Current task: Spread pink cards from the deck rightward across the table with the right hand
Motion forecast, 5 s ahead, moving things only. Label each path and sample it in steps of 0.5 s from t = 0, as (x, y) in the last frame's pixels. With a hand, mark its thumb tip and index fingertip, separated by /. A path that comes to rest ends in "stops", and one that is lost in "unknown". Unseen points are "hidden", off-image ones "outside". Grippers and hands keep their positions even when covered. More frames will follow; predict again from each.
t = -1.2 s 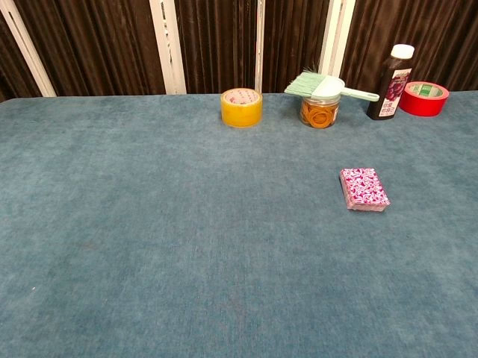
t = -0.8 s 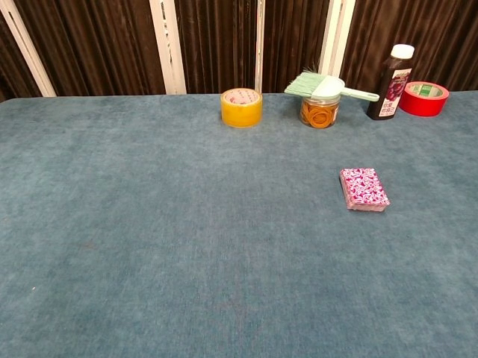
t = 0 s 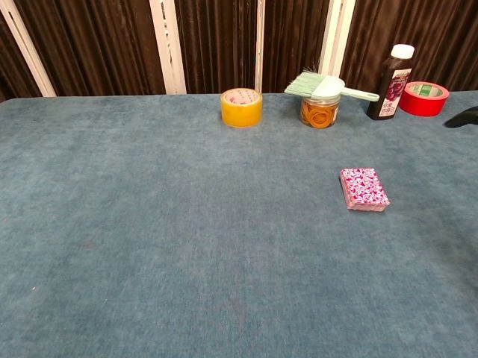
pink patterned card: (364, 187) (364, 187) (364, 187) (364, 187) (364, 187) (365, 187) (365, 187) (375, 174) (397, 176) (409, 192) (409, 192)
pink patterned card: (364, 186) (364, 186) (364, 186) (364, 186) (364, 186) (365, 186) (365, 186) (375, 173) (409, 163) (434, 181) (433, 192)
right robot hand: (477, 199)/(445, 125) (418, 206)/(379, 132) (393, 214)/(362, 150) (378, 214)/(352, 156) (369, 211)/(350, 165) (370, 207)/(354, 168) (370, 206)/(356, 170) (382, 193)/(366, 157) (416, 183)/(400, 147) (441, 195)/(423, 155) (437, 197)/(414, 150)

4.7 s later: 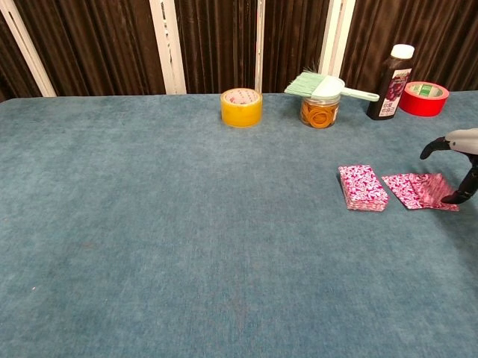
stack of pink cards: (363, 188) (363, 188) (363, 188) (363, 188) (363, 188) (362, 190) (360, 185) (373, 188) (380, 189) stops
stack of pink cards: (363, 184) (363, 184) (363, 184) (363, 184) (363, 184) (361, 188) (359, 181) (404, 171) (453, 163) hidden hidden
right robot hand: (442, 200)/(422, 157) (433, 195)/(409, 145) (395, 205)/(367, 154) (376, 206)/(352, 157) (373, 210)/(349, 161) (366, 209)/(348, 175) (364, 202)/(346, 166) (409, 192)/(389, 156) (457, 185)/(438, 148) outside outside

